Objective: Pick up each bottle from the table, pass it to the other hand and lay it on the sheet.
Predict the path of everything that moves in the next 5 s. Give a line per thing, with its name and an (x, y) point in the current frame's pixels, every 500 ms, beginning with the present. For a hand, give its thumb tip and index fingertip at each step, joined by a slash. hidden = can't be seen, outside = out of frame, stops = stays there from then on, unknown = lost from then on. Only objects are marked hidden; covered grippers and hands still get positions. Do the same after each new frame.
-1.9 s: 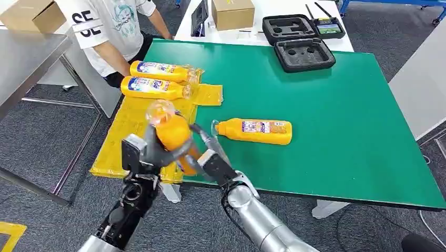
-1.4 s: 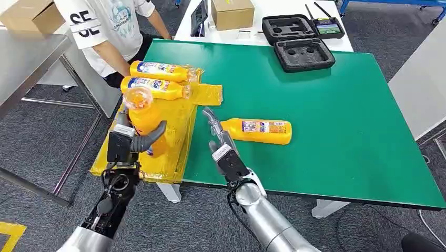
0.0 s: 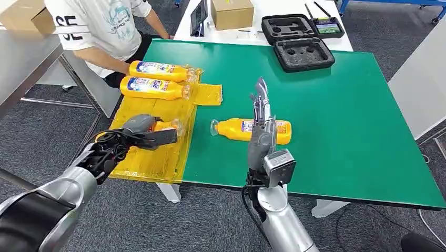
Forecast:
orange detergent bottle: (138, 134) (137, 140) (136, 145) (136, 150) (137, 152) (137, 153) (137, 153) (137, 153) (142, 148) (145, 129) (146, 105)
orange detergent bottle: (254, 131) (252, 142) (251, 153) (250, 162) stops
left robot hand: (152, 146)/(159, 120) (153, 152)/(160, 125) (153, 158)/(160, 131) (155, 160)/(161, 132) (159, 145)/(160, 116) (163, 129)/(160, 100) (146, 103)/(121, 64) (134, 127)/(118, 113) (150, 131)/(119, 110) (160, 135)/(122, 108) (163, 136)/(126, 109)
right robot hand: (259, 134)/(261, 79) (258, 136)/(259, 81) (256, 138)/(256, 84) (252, 140)/(253, 87) (239, 142)/(251, 88) (226, 143)/(249, 89) (208, 143)/(242, 90) (223, 141)/(236, 95) (235, 155)/(240, 113) (246, 167)/(244, 128) (253, 173)/(249, 134)
human hand on the left: outside outside outside (225, 164)/(213, 169) outside outside (120, 3)/(128, 1) (113, 128)/(104, 137) (115, 132)/(108, 143) (120, 115)/(117, 129) (126, 62)/(130, 73)

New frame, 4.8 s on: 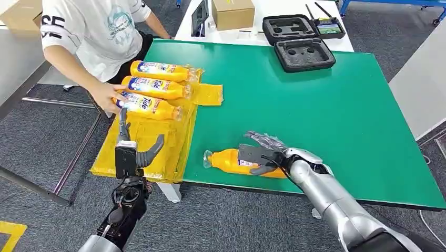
orange detergent bottle: (250, 163) (252, 162) (252, 162) (253, 159) (254, 156) (254, 157) (254, 157) (240, 141) (237, 111) (214, 126) (192, 139)
left robot hand: (162, 136)/(125, 108) (164, 137)/(128, 111) (164, 137)/(128, 111) (165, 137)/(130, 111) (165, 137)/(130, 111) (166, 138)/(130, 111) (166, 138)/(131, 112) (167, 139)/(132, 113) (172, 142)/(142, 114) (193, 154)/(171, 113) (198, 161)/(177, 125)
right robot hand: (252, 172)/(247, 133) (255, 174)/(252, 136) (255, 174)/(252, 136) (257, 173)/(253, 135) (257, 173)/(252, 134) (259, 175)/(252, 138) (259, 174)/(254, 142) (247, 158)/(245, 128) (235, 135)/(252, 104) (214, 150)/(231, 119) (199, 167)/(212, 132)
human hand on the left: (125, 87)/(128, 101) (126, 24)/(133, 31) outside outside (145, 39)/(147, 47) outside outside outside outside outside outside

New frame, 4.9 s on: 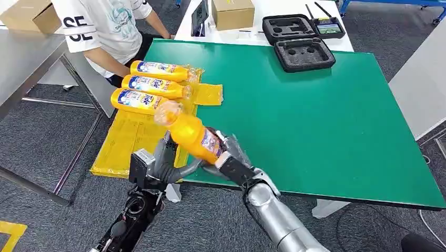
orange detergent bottle: (195, 138) (180, 143) (176, 144) (176, 146) (172, 145) (150, 132) (145, 104) (151, 132) (143, 136) (134, 142) (135, 145)
left robot hand: (199, 161)/(176, 127) (195, 160)/(182, 121) (187, 157)/(181, 118) (187, 153)/(180, 126) (185, 147)/(170, 124) (166, 134)/(139, 113) (155, 120)/(145, 88) (157, 145)/(162, 118) (151, 150)/(160, 125) (144, 157)/(153, 132) (148, 162)/(159, 132)
right robot hand: (202, 166)/(215, 132) (189, 171)/(201, 136) (185, 171)/(197, 136) (185, 171)/(198, 139) (189, 161)/(201, 122) (217, 141)/(222, 99) (240, 139)/(238, 95) (256, 134)/(254, 77) (257, 132)/(255, 76) (254, 127)/(250, 73) (252, 125)/(247, 73)

